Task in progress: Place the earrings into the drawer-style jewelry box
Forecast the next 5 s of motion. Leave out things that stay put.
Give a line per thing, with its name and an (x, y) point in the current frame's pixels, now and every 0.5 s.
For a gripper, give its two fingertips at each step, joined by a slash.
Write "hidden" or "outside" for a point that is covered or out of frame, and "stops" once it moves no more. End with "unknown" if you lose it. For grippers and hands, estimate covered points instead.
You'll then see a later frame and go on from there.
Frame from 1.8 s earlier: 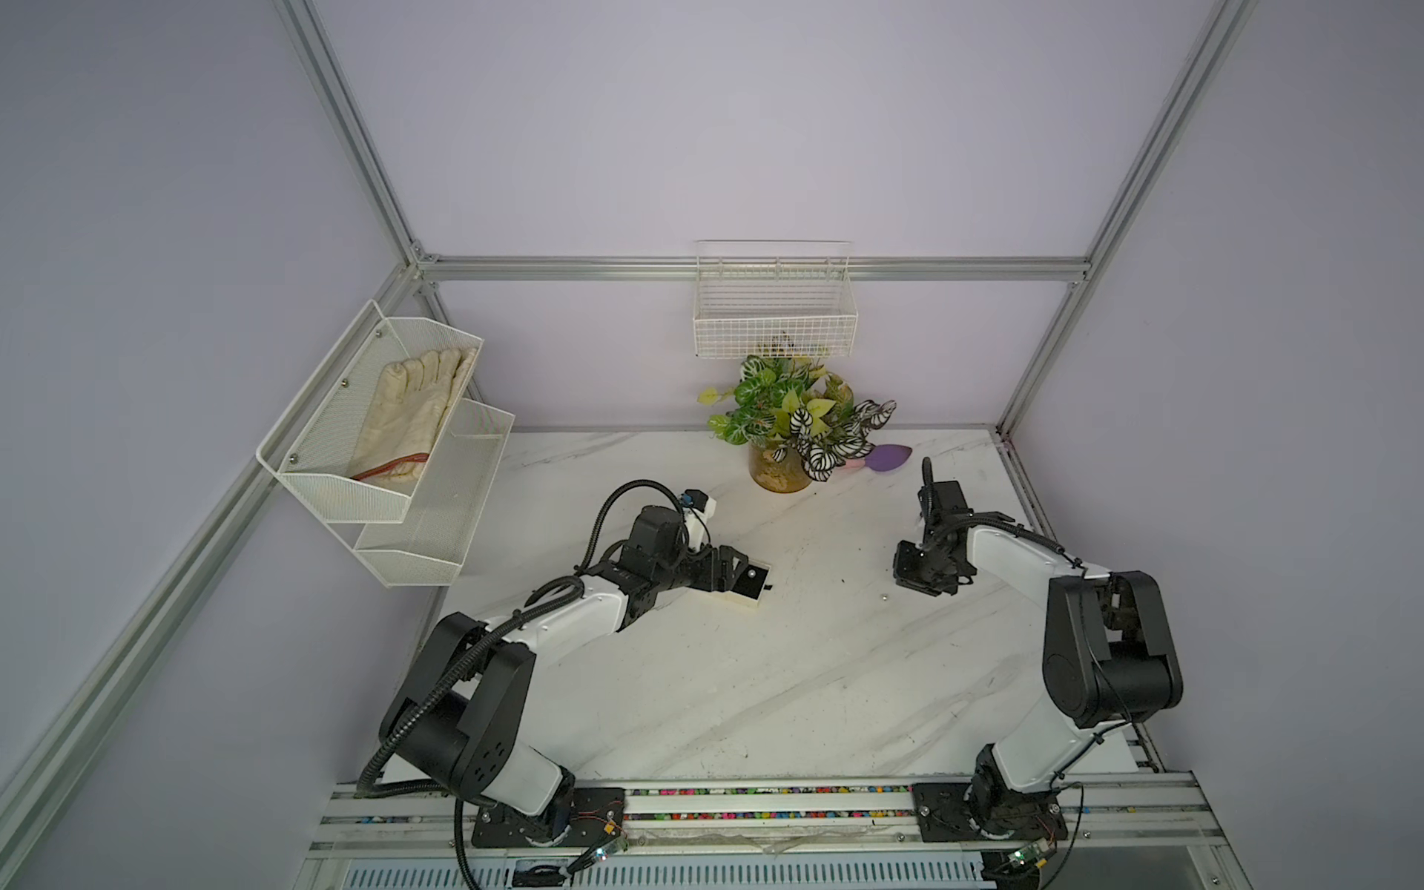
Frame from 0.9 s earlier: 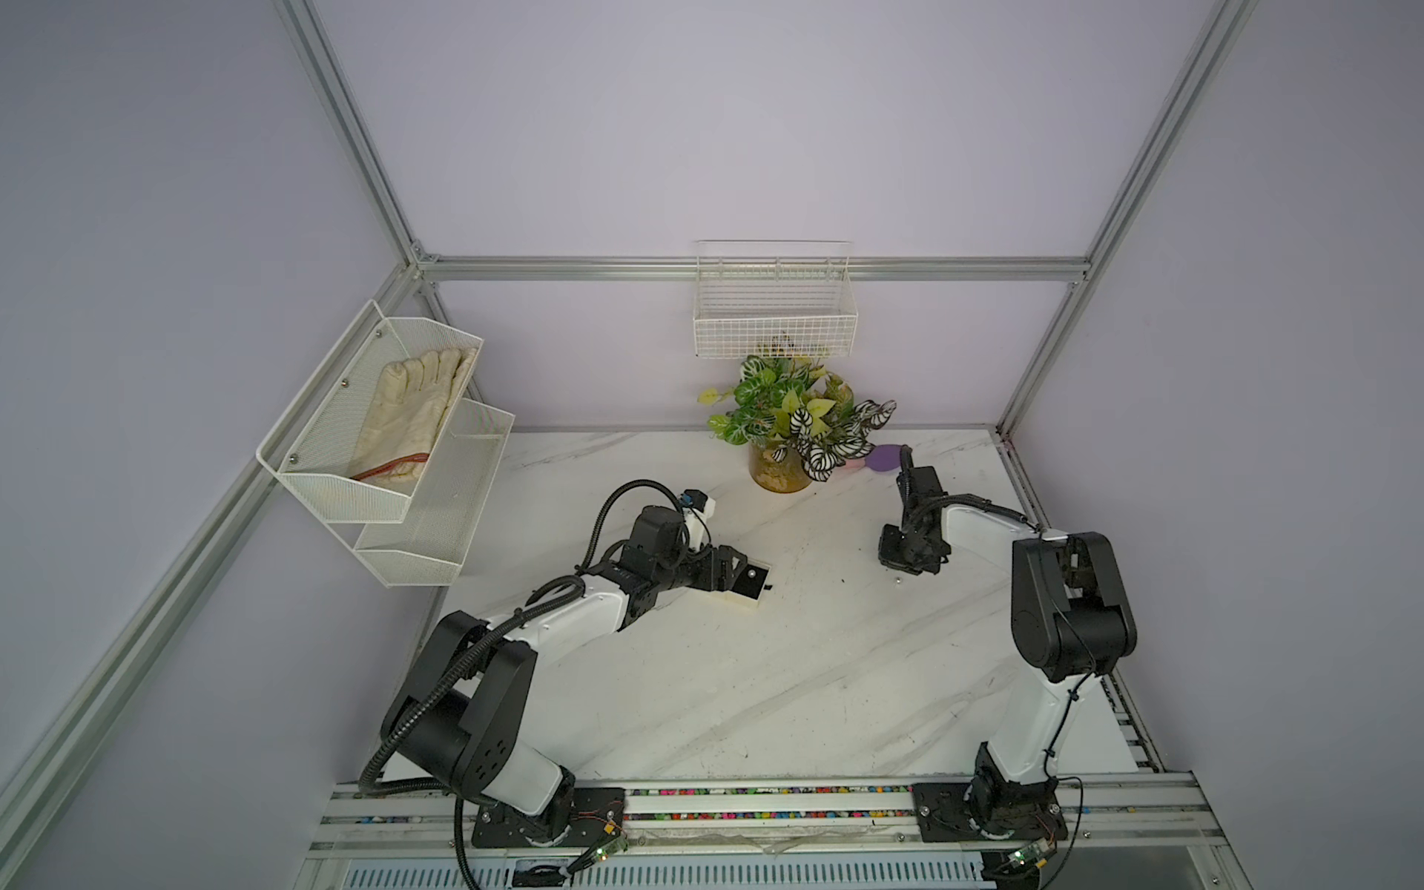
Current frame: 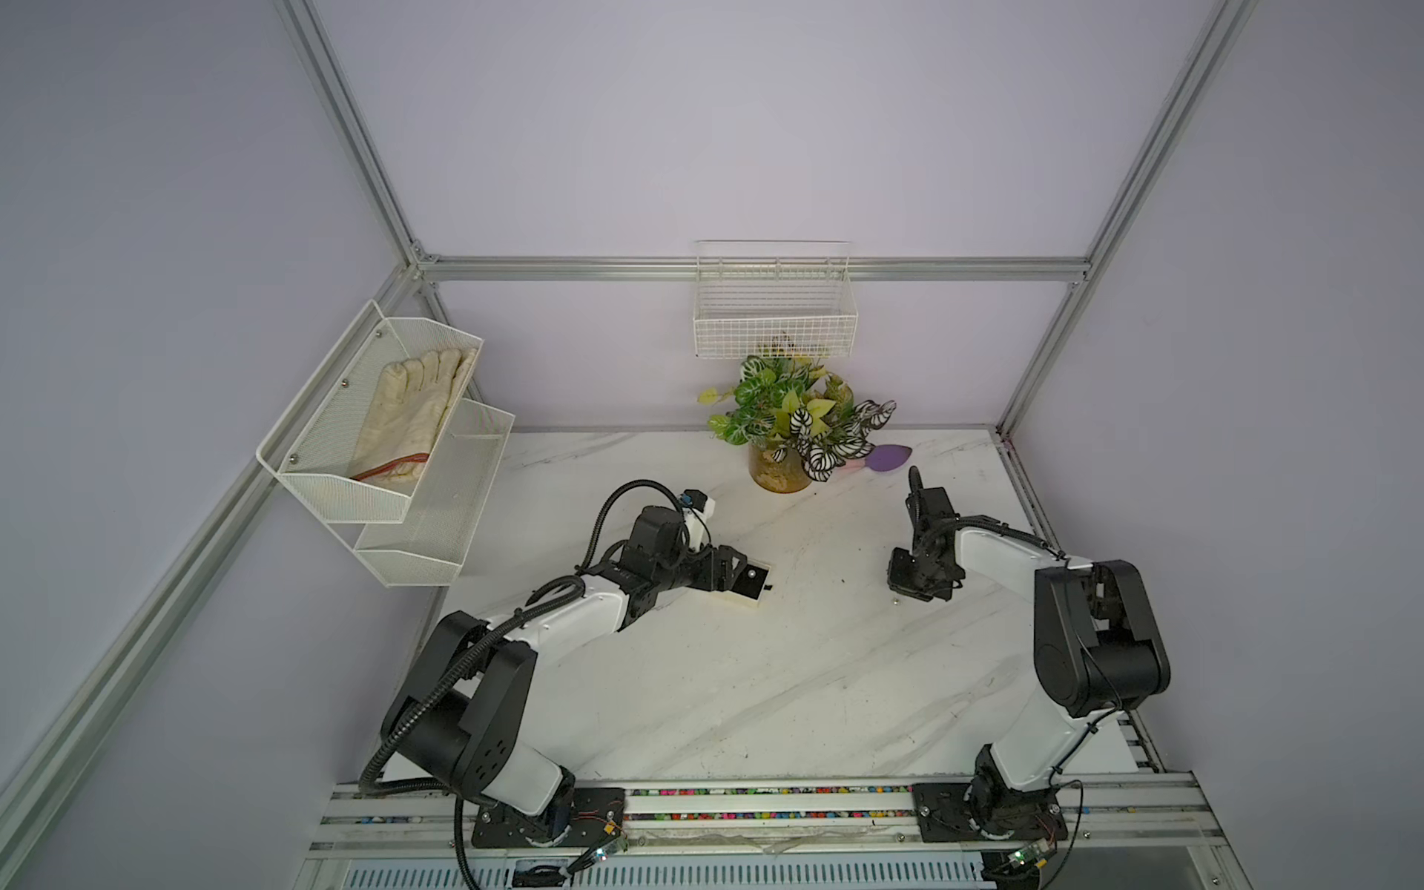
robot's left gripper: (712, 555)/(746, 560) (712, 555)/(746, 560) (712, 555)/(745, 560) (712, 555)/(745, 560) (711, 555)/(745, 560) (711, 555)/(745, 560) (711, 555)/(745, 560) (711, 555)/(745, 560) (685, 542)/(720, 542) (630, 538)/(669, 529) (586, 550)/(627, 533)
robot's right gripper: (899, 590)/(905, 592) (894, 589)/(902, 591) (893, 582)/(905, 586) (883, 582)/(899, 586) (881, 589)/(897, 593) (884, 596)/(899, 599) (887, 600)/(899, 602) (889, 601)/(898, 603) (856, 610)/(865, 611) (787, 651)/(794, 647) (724, 674)/(729, 667)

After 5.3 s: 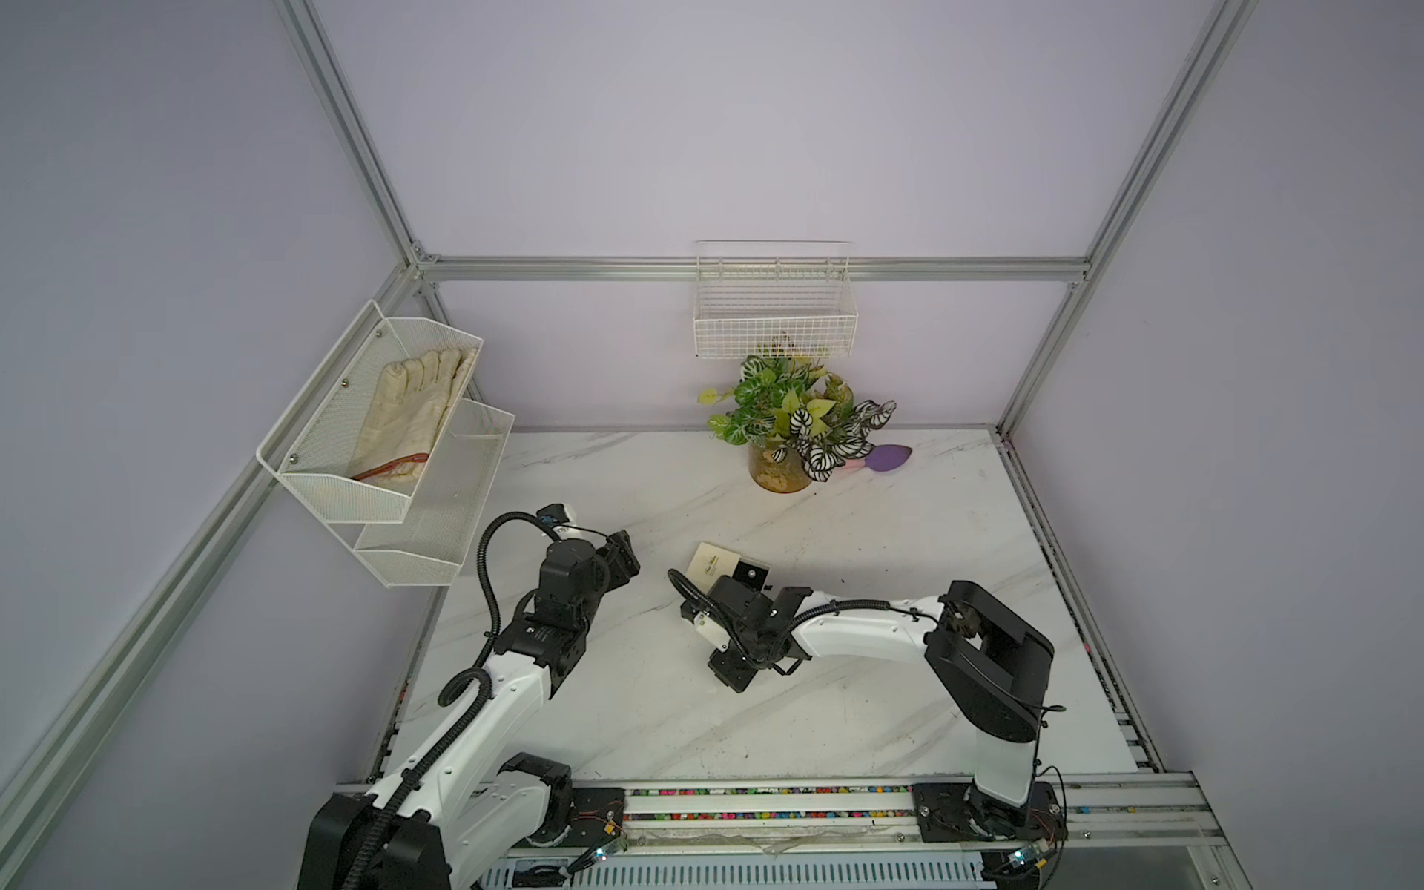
robot's right gripper: (718, 676)/(725, 666) (714, 677)/(725, 663) (718, 657)/(742, 630) (725, 671)/(750, 643) (716, 689)/(739, 661) (714, 680)/(727, 664) stops

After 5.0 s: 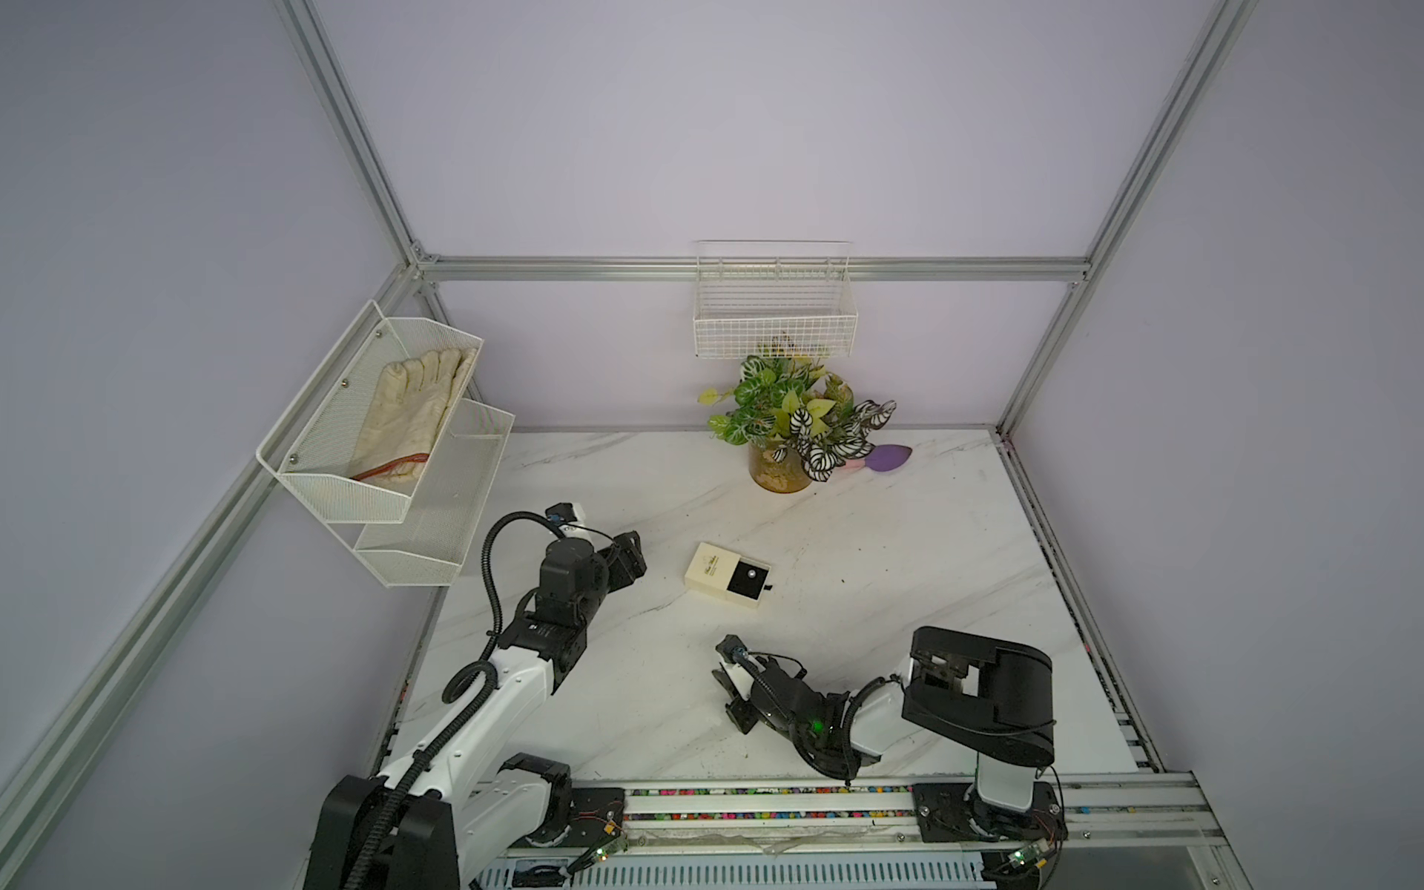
small silver earring: (714, 672) (712, 647) (748, 595) (748, 601) hidden hidden hidden hidden hidden hidden hidden
robot's left gripper: (597, 552)/(637, 536) (598, 552)/(637, 536) (647, 561)/(683, 556) (688, 566)/(724, 570) (661, 564)/(696, 558) (677, 566)/(701, 560) stops
robot's right gripper: (716, 674)/(721, 668) (714, 651)/(720, 645) (755, 598)/(758, 593) (749, 596)/(752, 592) (753, 572)/(759, 569) (760, 572)/(765, 569) (750, 580)/(756, 577) stops

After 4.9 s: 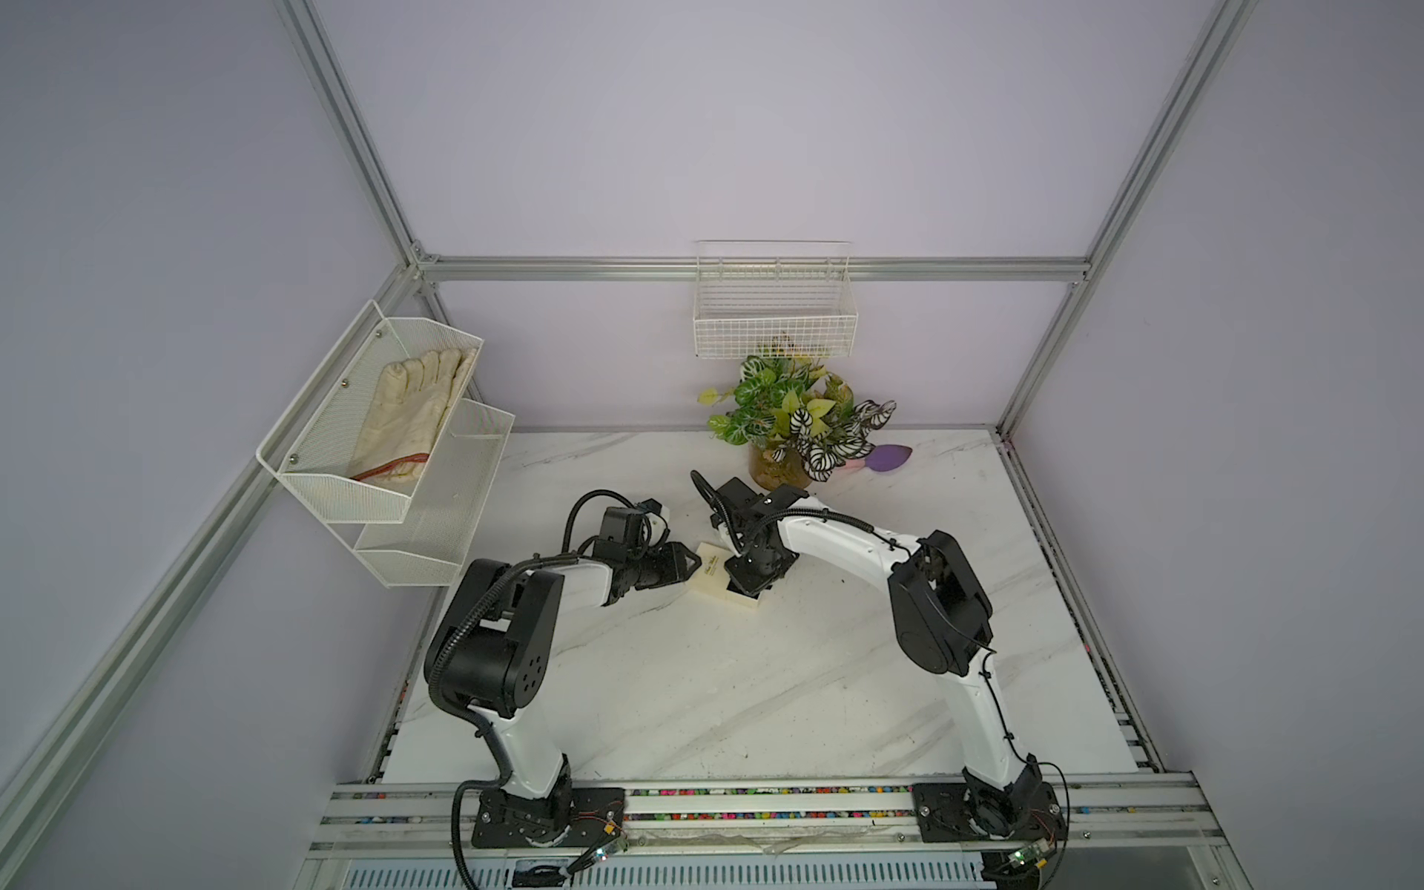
robot's right gripper: (748, 587)/(753, 583) (745, 591)/(750, 587) (744, 591)/(751, 586) (741, 592)/(753, 584) (743, 576)/(754, 570) (782, 588)/(783, 588) (777, 593)/(778, 592) (761, 581)/(762, 581) (747, 575)/(748, 575) (736, 576)/(737, 576) (788, 560)/(789, 560)

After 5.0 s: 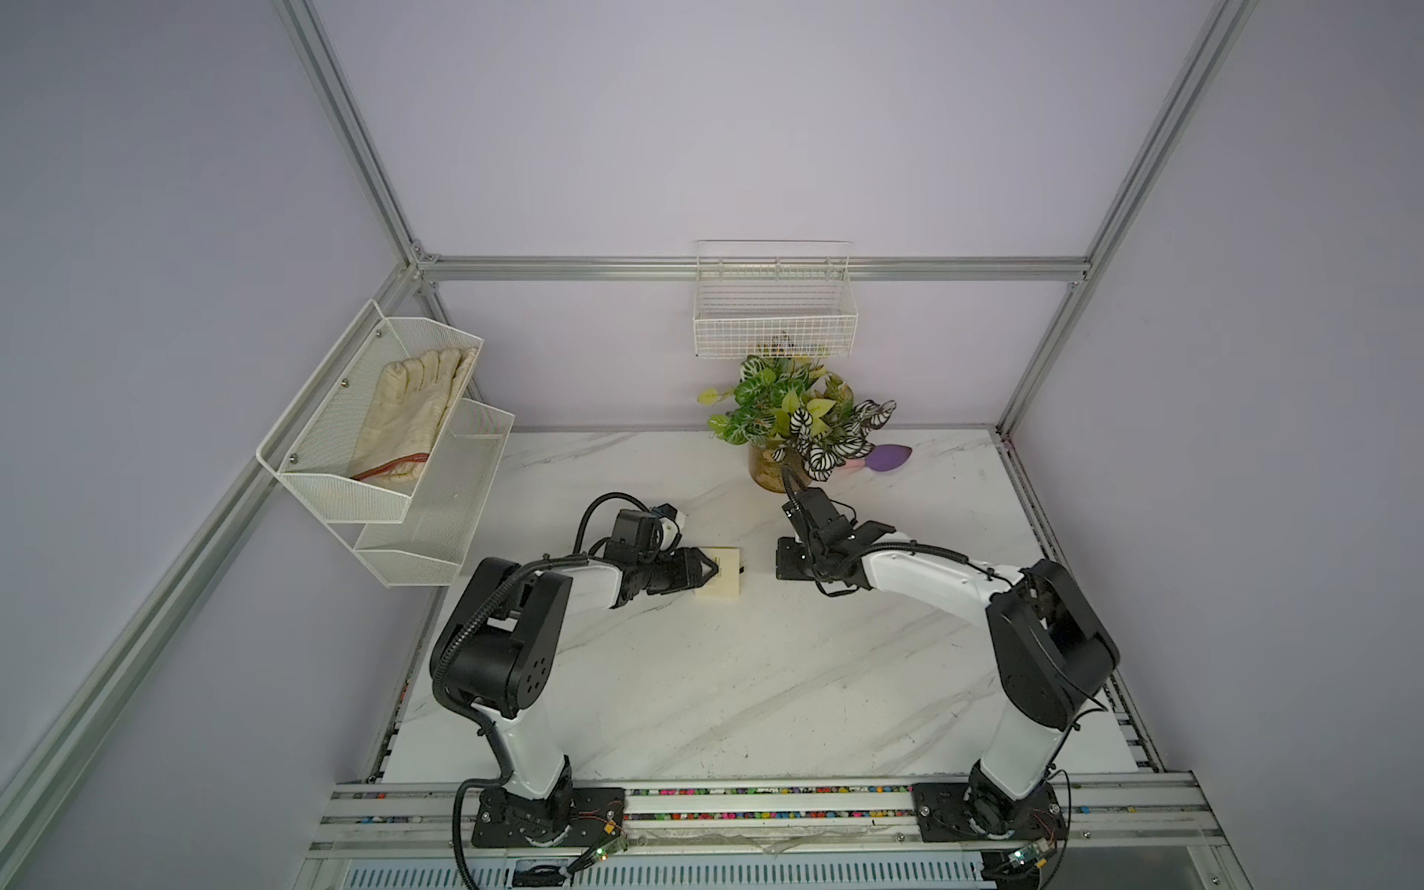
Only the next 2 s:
robot's left gripper: (697, 575)/(717, 569) (646, 520)/(694, 514) (542, 573)/(602, 561) (541, 562)/(599, 557) (539, 554)/(594, 550)
robot's right gripper: (788, 560)/(789, 560) (855, 527)/(899, 533) (897, 545)/(955, 555) (902, 544)/(957, 551) (899, 534)/(951, 539)

